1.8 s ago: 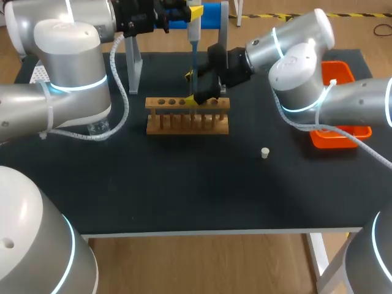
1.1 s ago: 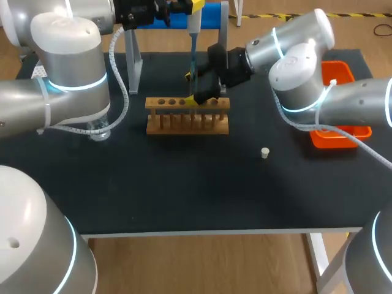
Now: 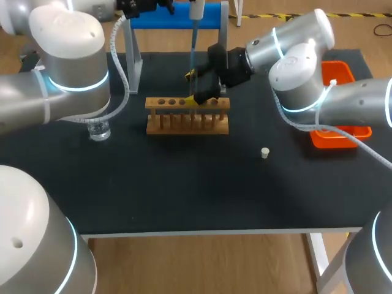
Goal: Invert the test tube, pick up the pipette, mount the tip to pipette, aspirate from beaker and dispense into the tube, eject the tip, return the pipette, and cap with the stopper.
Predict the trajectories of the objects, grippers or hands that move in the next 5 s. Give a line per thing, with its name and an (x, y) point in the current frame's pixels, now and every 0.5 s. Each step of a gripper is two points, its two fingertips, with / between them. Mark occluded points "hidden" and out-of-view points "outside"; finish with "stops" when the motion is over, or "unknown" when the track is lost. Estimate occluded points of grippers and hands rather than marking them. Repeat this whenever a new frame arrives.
white and blue pipette: (197, 5) (163, 15) (147, 51) (153, 80) (174, 85) (190, 85) stops
clear pipette tip: (191, 66) (159, 72) (145, 106) (154, 129) (173, 131) (185, 133) stops
robot's left gripper: outside outside (142, 29)/(148, 36) (156, 65)/(159, 72) (176, 65)/(179, 73) (196, 66)/(199, 73) stops
robot's right gripper: (183, 101)/(184, 80) (183, 101)/(184, 80) (183, 101)/(184, 80) (183, 101)/(184, 80) (183, 101)/(184, 81) (183, 101)/(184, 81) (183, 101)/(184, 81) (191, 100)/(192, 78) (213, 109)/(212, 86) (223, 109)/(221, 80) (225, 113)/(221, 85)

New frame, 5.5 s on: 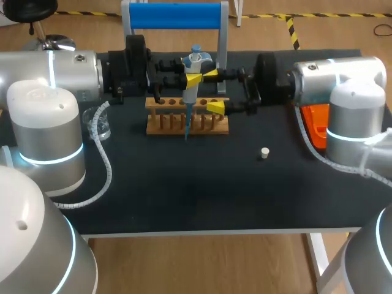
white and blue pipette: (192, 85) (192, 85) (191, 84) (191, 84) (192, 84) (193, 84) (202, 82) (231, 76) (269, 67) (317, 55) (349, 47)
clear pipette tip: (186, 135) (186, 135) (181, 133) (181, 134) (183, 134) (187, 135) (200, 134) (226, 128) (259, 120) (300, 108) (330, 99)
robot's left gripper: (199, 67)/(201, 75) (199, 67)/(201, 75) (198, 67)/(201, 74) (198, 67)/(201, 74) (198, 67)/(201, 74) (198, 67)/(201, 74) (196, 60)/(203, 81) (195, 57)/(205, 84) stops
robot's right gripper: (205, 106)/(200, 81) (191, 98)/(186, 75) (181, 92)/(178, 77) (178, 91)/(176, 78) (178, 93)/(176, 82) (179, 92)/(177, 85) (185, 90)/(183, 83) (212, 86)/(209, 79) (255, 75)/(252, 68) (308, 64)/(304, 57) (339, 55)/(336, 49)

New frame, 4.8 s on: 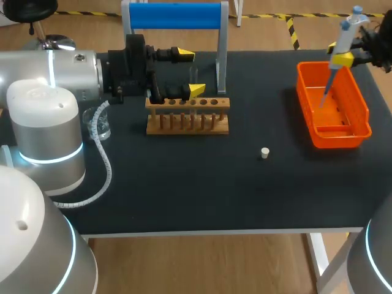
white and blue pipette: (342, 49) (360, 44) (366, 48) stops
clear pipette tip: (323, 101) (340, 97) (343, 99) stops
robot's left gripper: (195, 57)/(204, 84) (195, 57)/(204, 84) (195, 57)/(204, 84) (195, 57)/(205, 84) (195, 57)/(205, 84) (195, 57)/(205, 84) (205, 54)/(216, 81) (248, 40)/(262, 67) (290, 23)/(305, 48) (322, 15)/(339, 40) (344, 22)/(349, 29)
robot's right gripper: (330, 59)/(326, 52) (349, 52)/(345, 46) (357, 55)/(353, 48) stops

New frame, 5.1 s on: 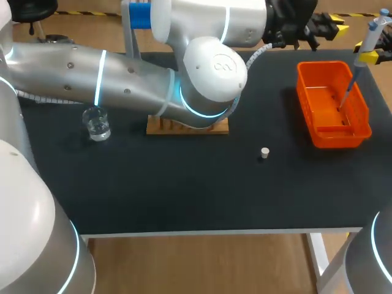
robot's left gripper: (345, 24)/(348, 27) (346, 26)/(346, 26) (349, 24)/(349, 24) (365, 17)/(365, 17) (376, 13)/(376, 13) (380, 13)/(380, 13) (380, 14)/(380, 14) (380, 15)/(380, 15) (379, 17)/(379, 17) (378, 20)/(378, 20) (377, 22)/(377, 22)

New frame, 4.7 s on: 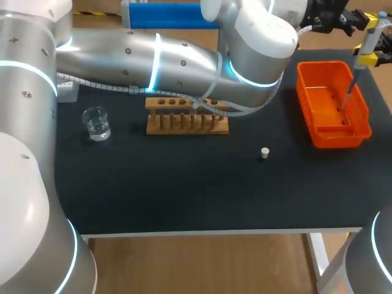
clear pipette tip: (345, 102) (345, 103) (346, 104) (346, 104) (328, 121) (326, 118) stops
robot's left gripper: (377, 21)/(377, 21) (377, 24)/(377, 24) (376, 26)/(376, 26) (375, 26)/(375, 26) (375, 28)/(375, 28) (376, 21)/(376, 21) outside/(390, 2) outside/(356, 15) (304, 19)/(315, 43) (262, 48)/(276, 71) (241, 56)/(253, 80)

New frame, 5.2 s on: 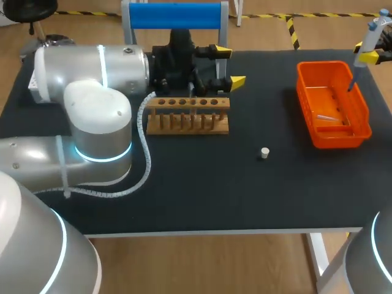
white and blue pipette: (367, 49) (367, 49) (367, 49) (351, 51) (325, 55) (299, 58) (269, 66) (244, 72) (233, 75) (230, 76) (229, 77)
robot's left gripper: (233, 54)/(245, 77) (228, 52)/(240, 76) (228, 53)/(240, 76) (228, 53)/(240, 77) (228, 53)/(239, 77) (227, 53)/(239, 77) (227, 53)/(239, 77) (227, 53)/(239, 77) (227, 53)/(239, 77) (228, 54)/(238, 76) (231, 61)/(234, 67)
robot's right gripper: (357, 56)/(353, 50) (357, 56)/(353, 50) (357, 56)/(353, 50) (357, 56)/(353, 50) (334, 56)/(330, 50) (289, 65)/(286, 59) (256, 75)/(253, 68) (230, 82)/(227, 75) (221, 85)/(218, 78) (217, 84)/(214, 77) (215, 87)/(212, 80)

